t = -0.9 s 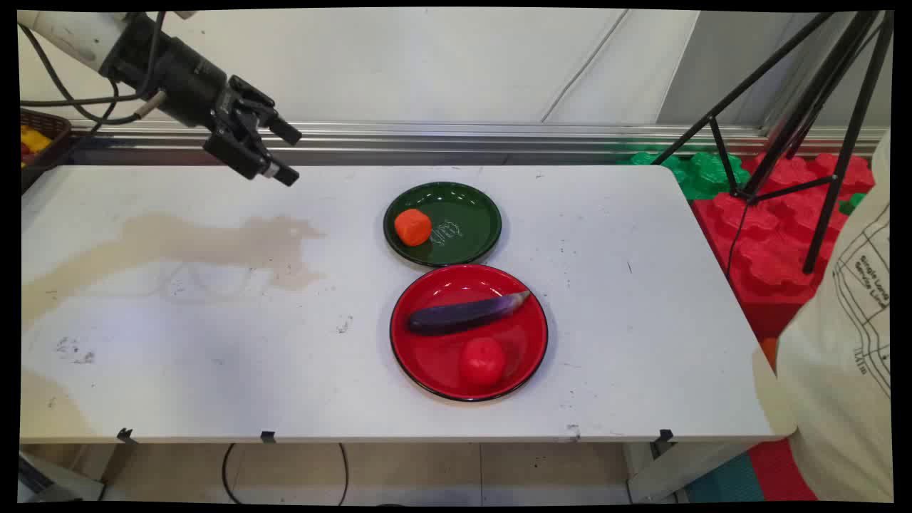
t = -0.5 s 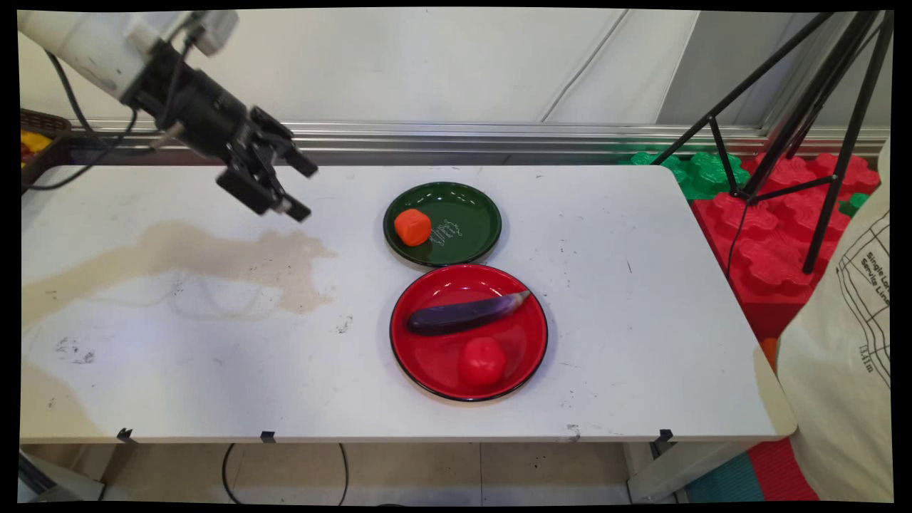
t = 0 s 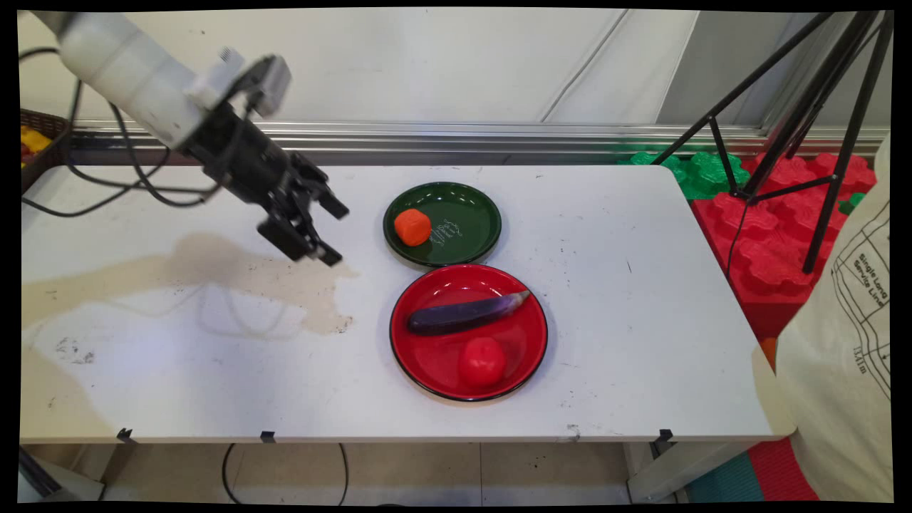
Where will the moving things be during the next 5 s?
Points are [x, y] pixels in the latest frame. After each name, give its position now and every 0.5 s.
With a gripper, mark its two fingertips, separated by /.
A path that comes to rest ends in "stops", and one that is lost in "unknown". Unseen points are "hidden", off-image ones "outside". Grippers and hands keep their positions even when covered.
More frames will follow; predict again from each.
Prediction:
purple eggplant: [466, 313] [466, 313] [466, 313] [467, 316] [469, 320] [472, 323] [460, 313] [447, 302] [426, 293] [385, 290] [343, 287]
black robot gripper: [339, 262]/[346, 215] [365, 304]/[373, 255] [383, 331]/[394, 282] [397, 337]/[407, 295] [409, 335]/[418, 302] [421, 334]/[428, 309] [411, 324]/[417, 300] [399, 314]/[405, 290] [379, 305]/[385, 280] [336, 298]/[345, 273] [294, 292]/[305, 265]

